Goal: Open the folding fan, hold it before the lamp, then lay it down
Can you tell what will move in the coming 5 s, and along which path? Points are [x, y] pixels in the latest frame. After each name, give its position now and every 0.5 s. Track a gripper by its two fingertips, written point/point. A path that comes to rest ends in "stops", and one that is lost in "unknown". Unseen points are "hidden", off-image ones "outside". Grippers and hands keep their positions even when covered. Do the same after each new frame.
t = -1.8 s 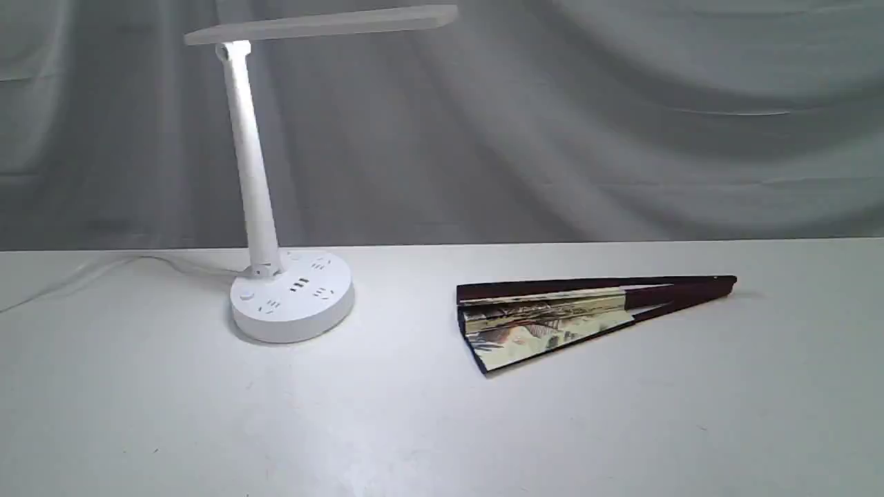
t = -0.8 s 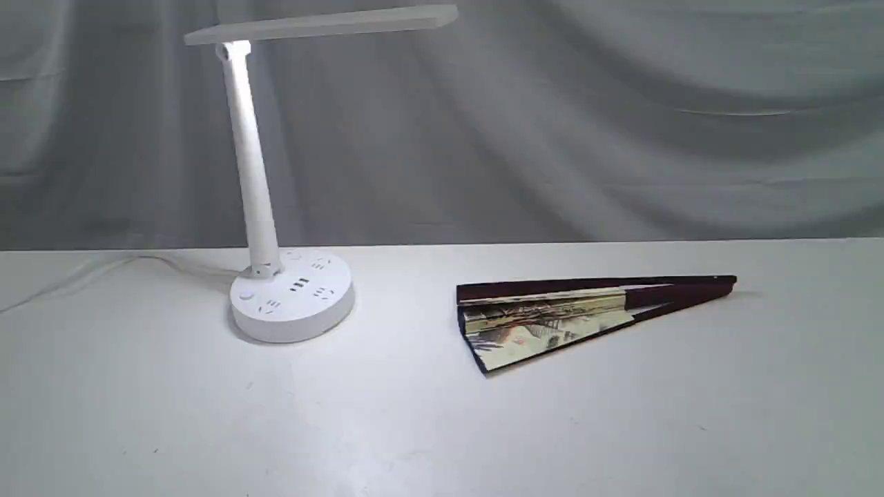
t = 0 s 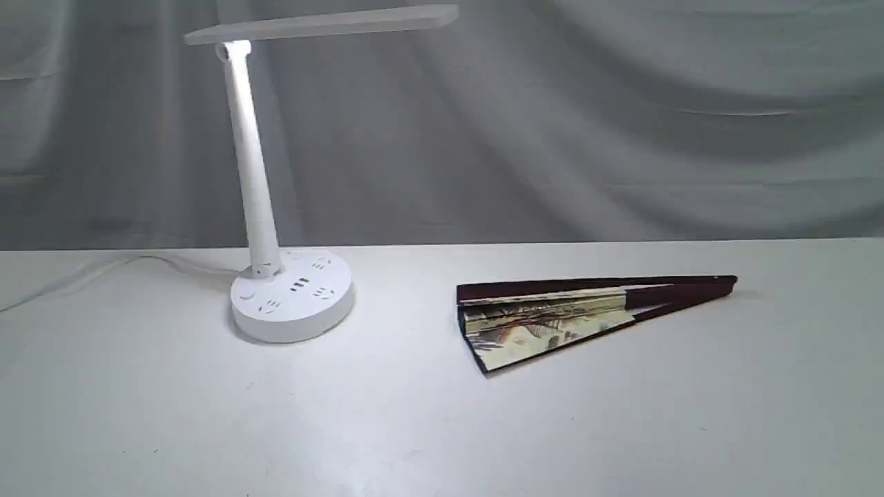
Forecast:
painted folding fan: [569, 315] [569, 315] [569, 315] [569, 315] [569, 315] [569, 315] [569, 315] [568, 317] [555, 328] [497, 374] [467, 392]
robot's left gripper: outside outside outside [34, 301]/[34, 301] [114, 350]/[115, 350] stops
robot's right gripper: outside outside outside [813, 255]/[847, 256] [688, 290]/[716, 287] [572, 312]/[596, 310] [547, 326]/[547, 326] [533, 325]/[533, 325] [527, 349]/[527, 349] [457, 404]/[457, 404] [413, 430]/[413, 430]

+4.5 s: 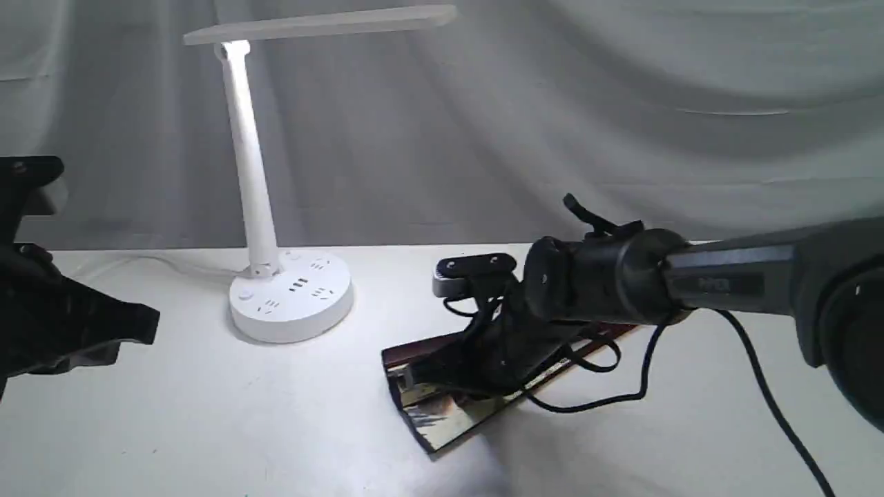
painted folding fan: [497, 374] [467, 392] [454, 399] [454, 399] [454, 399] [452, 398] [457, 398] [468, 404] [471, 410] [475, 417] [477, 423]
robot's right gripper: [457, 404]/[457, 404] [413, 430]/[413, 430] [415, 401]/[451, 371] [505, 371]/[545, 334] [479, 388]/[502, 345] [465, 396]/[479, 347] [447, 392]/[480, 357] [447, 398]/[488, 374] [496, 372]/[532, 341] [565, 390]/[604, 369] [577, 456]/[616, 439]

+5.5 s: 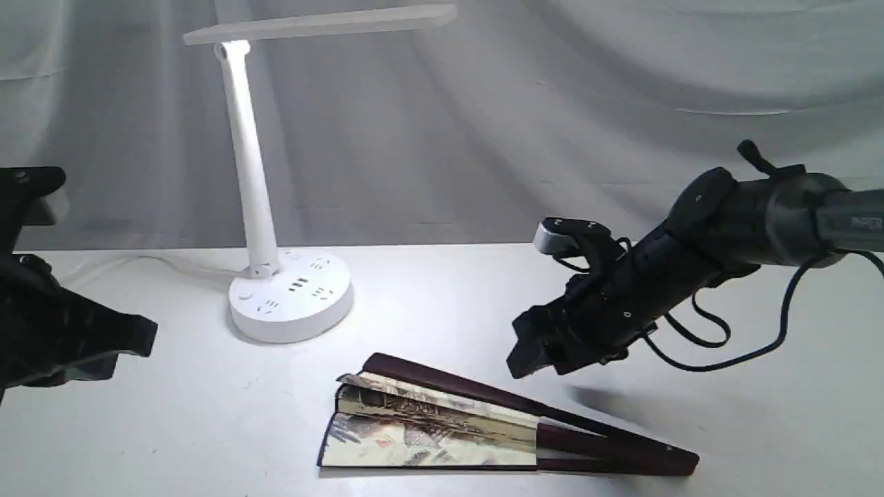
painted folding fan: [475, 425] [475, 425] [474, 427] [464, 434] [452, 434] [469, 404] [506, 358] [508, 326] [523, 315] [536, 313] [536, 312]
robot's left gripper: [112, 364]/[112, 364] [112, 364]/[112, 364] [112, 364]/[112, 364] [112, 364]/[112, 364] [112, 364]/[112, 364] [114, 356]/[114, 356] [122, 302]/[123, 302] [120, 306]/[120, 306] [122, 279]/[122, 279] [107, 267]/[107, 267] [171, 294]/[171, 294]
robot's right gripper: [511, 374]/[553, 370] [493, 380]/[529, 386] [478, 396]/[506, 406] [473, 412]/[501, 422] [480, 423]/[492, 428] [492, 391]/[496, 395] [524, 331]/[527, 334] [528, 296]/[531, 300] [543, 284]/[547, 289] [553, 278]/[557, 282] [554, 279]/[557, 282]

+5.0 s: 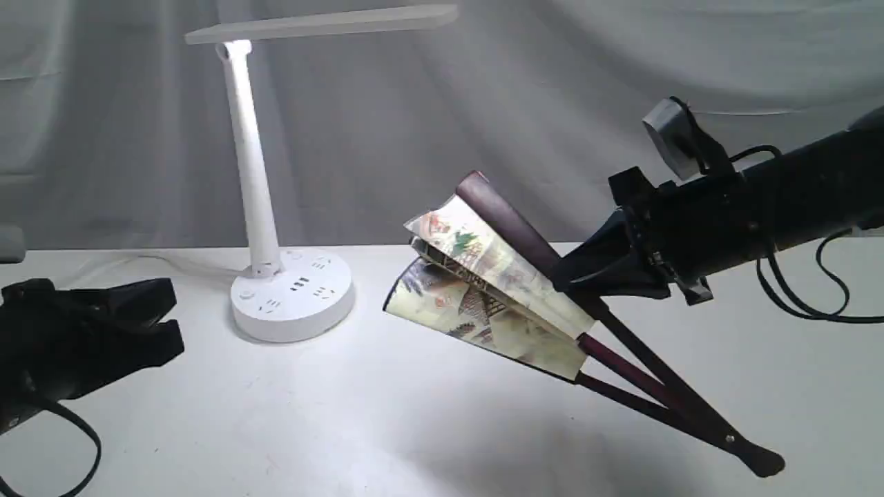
painted folding fan: [536, 312] [536, 312] [527, 299] [517, 289] [494, 295] [477, 300] [460, 303] [447, 307] [452, 320] [468, 333] [456, 328]
robot's left gripper: [171, 294]/[171, 294] [233, 387]/[261, 370] [344, 354]/[352, 329] [352, 341]/[356, 314] [411, 326]/[415, 299] [416, 309]/[419, 281] [410, 303]/[412, 274] [410, 286]/[411, 282] [421, 295]/[422, 294] [445, 316]/[445, 315] [433, 296]/[433, 295]
robot's right gripper: [554, 279]/[557, 282] [554, 279]/[557, 282] [548, 266]/[552, 270] [538, 248]/[541, 252] [524, 268]/[526, 273] [519, 282]/[522, 287] [486, 283]/[488, 288] [482, 294]/[486, 298] [478, 293]/[498, 320] [488, 278]/[512, 303] [481, 269]/[503, 292]

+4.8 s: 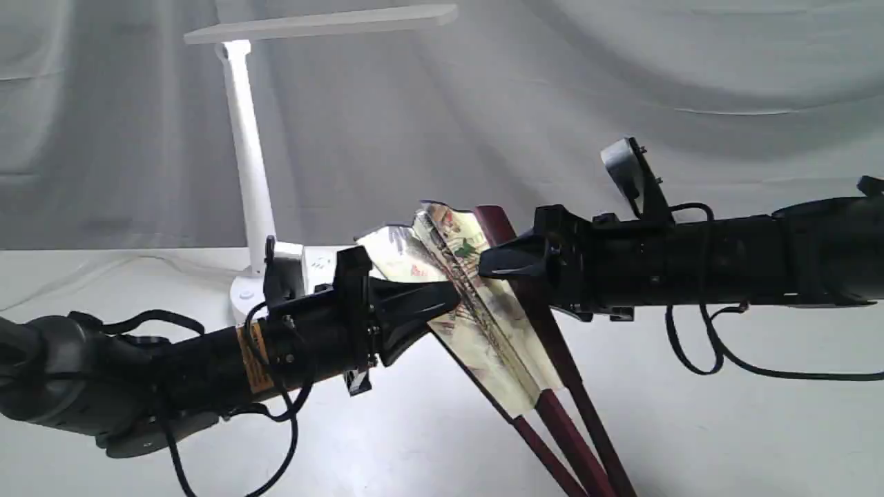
painted folding fan: [479, 327] [435, 331] [439, 340] [439, 340] [439, 341] [437, 330] [435, 319] [459, 320] [492, 326] [523, 326] [563, 313]
robot's left gripper: [459, 298]/[460, 297] [417, 300]/[417, 299] [425, 307]/[425, 306] [425, 308]/[425, 307] [425, 309]/[425, 308] [420, 307]/[420, 306] [416, 295]/[416, 294] [414, 302]/[414, 301] [452, 305]/[452, 304] [481, 306]/[481, 305] [477, 282]/[477, 281]
robot's right gripper: [479, 264]/[503, 287] [480, 274]/[495, 299] [474, 282]/[486, 306] [460, 293]/[471, 315] [462, 298]/[469, 310] [463, 282]/[465, 286] [464, 269]/[465, 273] [501, 267]/[502, 272] [532, 276]/[533, 280] [558, 279]/[559, 284] [656, 278]/[656, 283]

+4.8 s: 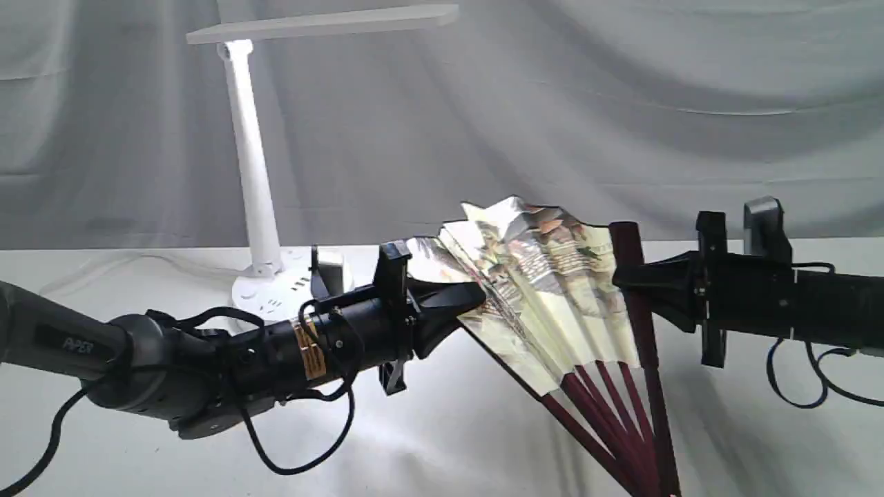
painted folding fan: [551, 322] [580, 299] [593, 301] [600, 300] [610, 290] [610, 286] [608, 282] [593, 273] [574, 249] [566, 222] [564, 201]
robot's left gripper: [483, 294]/[483, 293] [463, 268]/[463, 267] [422, 272]/[422, 271] [399, 300]/[398, 299] [416, 304]/[416, 302] [414, 303]/[413, 301] [412, 302]/[412, 300] [400, 288]/[400, 286] [363, 269]/[363, 267] [344, 247]/[344, 245] [342, 235]/[341, 232]
robot's right gripper: [615, 283]/[615, 288] [698, 270]/[698, 276] [756, 292]/[756, 299] [792, 317]/[792, 324] [853, 320]/[852, 328] [853, 319]/[852, 328] [853, 320]/[852, 329] [829, 312]/[829, 321] [816, 263]/[816, 272] [814, 222]/[812, 233] [827, 185]/[826, 195]

